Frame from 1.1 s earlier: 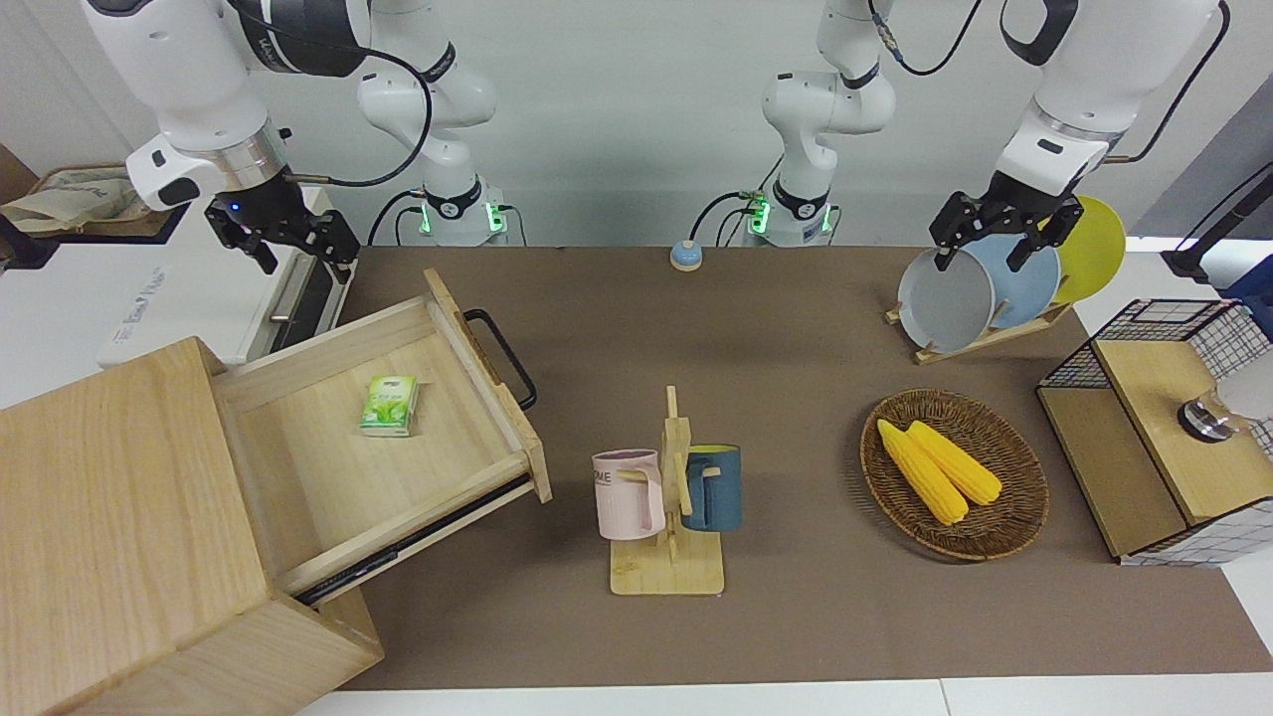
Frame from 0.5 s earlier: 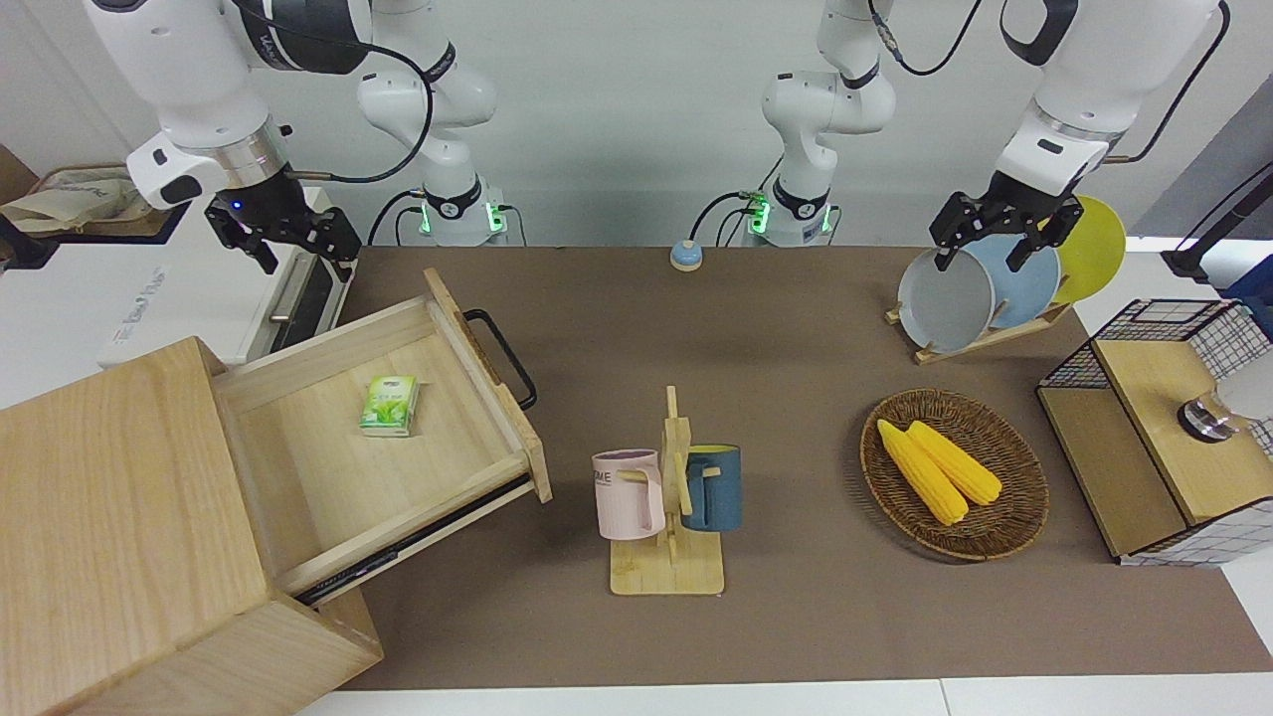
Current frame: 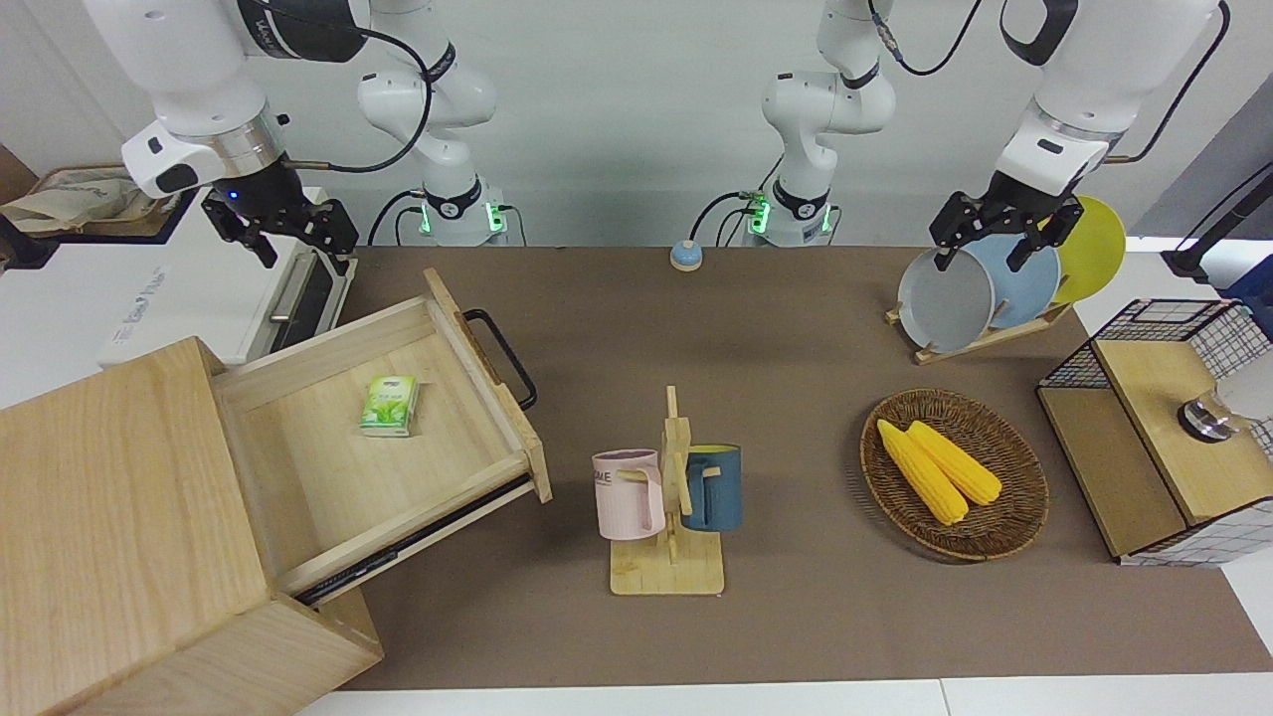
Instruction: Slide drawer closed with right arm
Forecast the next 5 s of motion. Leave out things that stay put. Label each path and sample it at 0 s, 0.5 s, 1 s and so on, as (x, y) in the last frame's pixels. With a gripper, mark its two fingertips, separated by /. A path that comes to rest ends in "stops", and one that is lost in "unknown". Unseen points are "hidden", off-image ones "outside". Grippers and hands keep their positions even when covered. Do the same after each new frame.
wooden drawer with black handle: (378, 434) (378, 434) (378, 434) (378, 434) (378, 434) (378, 434) (378, 434) (378, 434) (354, 444) (328, 456) (302, 467)
small green packet: (390, 406) (390, 406) (390, 406) (390, 406) (390, 406) (390, 406) (390, 406) (390, 406) (365, 417) (339, 428) (312, 440)
robot's right gripper: (275, 262)/(341, 269) (303, 268)/(319, 269) (305, 236)/(306, 236) (342, 214)/(342, 214) (439, 198)/(440, 198) (548, 257)/(549, 257) (600, 328)/(600, 328) (566, 374)/(566, 374) (539, 387)/(540, 387) (526, 392)/(526, 392) (468, 408)/(469, 408)

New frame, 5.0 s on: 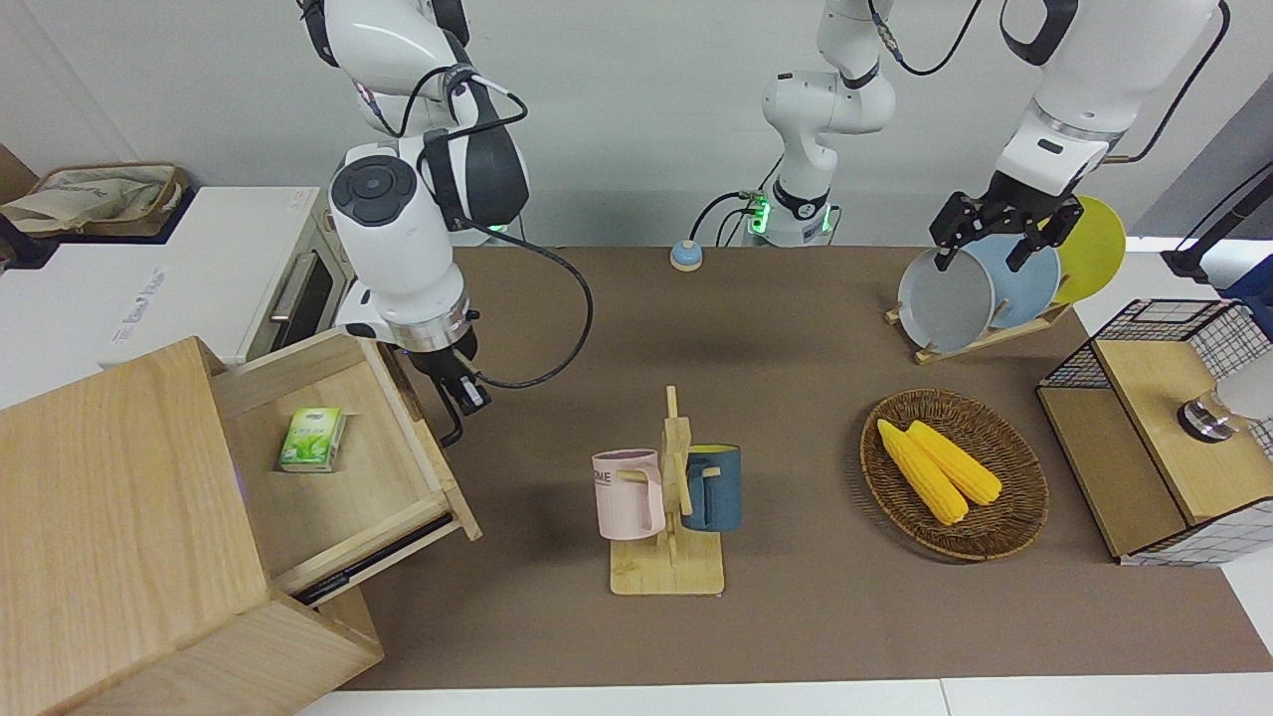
wooden drawer with black handle: (302, 467) (258, 489) (217, 509) (174, 530) (155, 539) stops
small green packet: (312, 440) (266, 461) (225, 479) hidden hidden hidden hidden hidden hidden hidden hidden
robot's right gripper: (468, 408)/(469, 408) (424, 418)/(424, 418) (384, 423)/(384, 423) (328, 425)/(328, 426) (316, 425)/(317, 425) (316, 424)/(317, 425) (348, 419)/(349, 419) (406, 392)/(406, 392) (428, 360)/(429, 360) (382, 337)/(383, 337) (347, 317)/(347, 317)

